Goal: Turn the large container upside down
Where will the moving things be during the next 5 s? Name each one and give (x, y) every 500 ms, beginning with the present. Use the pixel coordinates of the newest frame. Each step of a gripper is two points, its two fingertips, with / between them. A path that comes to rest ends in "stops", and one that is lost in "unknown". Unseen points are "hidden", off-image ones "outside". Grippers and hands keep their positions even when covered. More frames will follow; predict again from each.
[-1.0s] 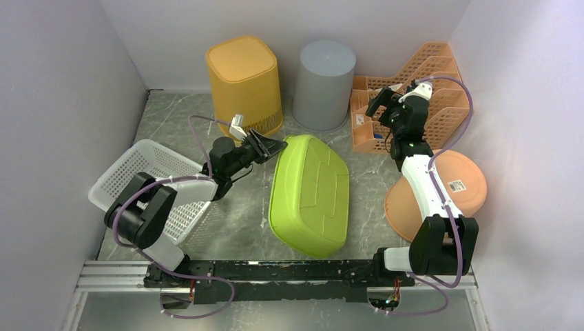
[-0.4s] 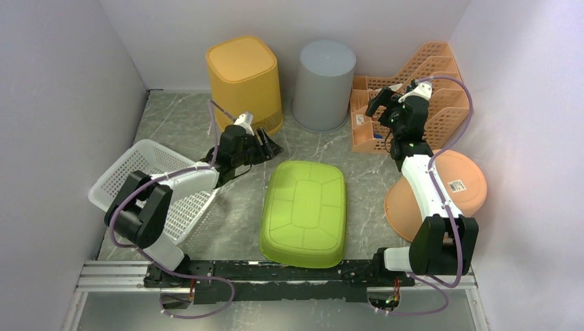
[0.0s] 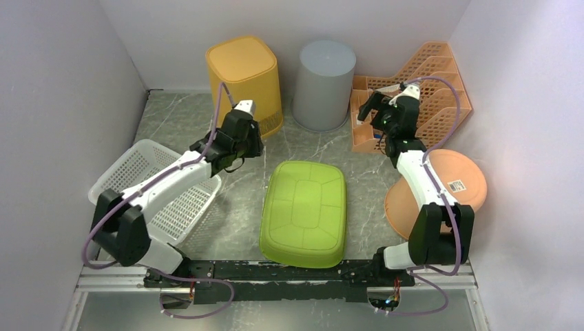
white perforated basket: (153, 191) (153, 191) (150, 193) (161, 194) (210, 182) (252, 163) (255, 150) (249, 147) (248, 148) (246, 158) (243, 165)
yellow bin: (245, 89) (245, 89) (245, 89) (245, 89) (245, 89) (244, 87) (243, 82) (241, 79) (241, 77) (229, 76) (227, 79)
robot's left gripper: (254, 146)/(263, 146) (210, 175)/(228, 175) (205, 192)/(223, 192) (214, 188)/(216, 189) (261, 164)/(264, 164) (268, 136)/(271, 136) (243, 128)/(245, 128) (224, 144)/(225, 143) (205, 156)/(205, 154) (202, 205)/(212, 189) (196, 208)/(211, 188)
robot's right gripper: (360, 107)/(384, 116) (332, 118)/(356, 123) (332, 119)/(356, 123) (332, 121)/(356, 125) (333, 121)/(357, 125) (334, 119)/(358, 123) (334, 118)/(359, 122) (334, 118)/(358, 122) (332, 118)/(356, 122) (331, 119)/(355, 123) (320, 126)/(345, 127)

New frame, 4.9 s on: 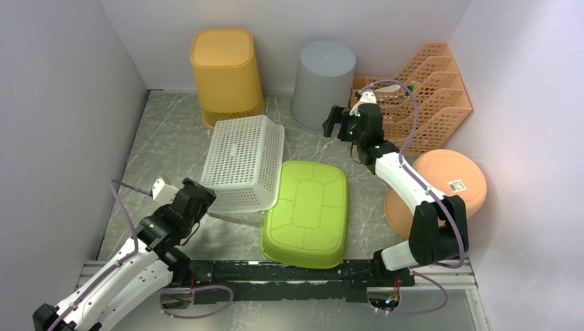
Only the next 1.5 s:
white perforated basket: (243, 165) (243, 165) (229, 176) (229, 176)
robot's left gripper: (196, 210)/(211, 190) (195, 184)/(215, 168) (198, 168)/(221, 155) (200, 169)/(224, 159)
robot's right gripper: (324, 124)/(348, 126) (285, 148)/(310, 142) (252, 173)/(275, 161) (257, 153)/(283, 141)

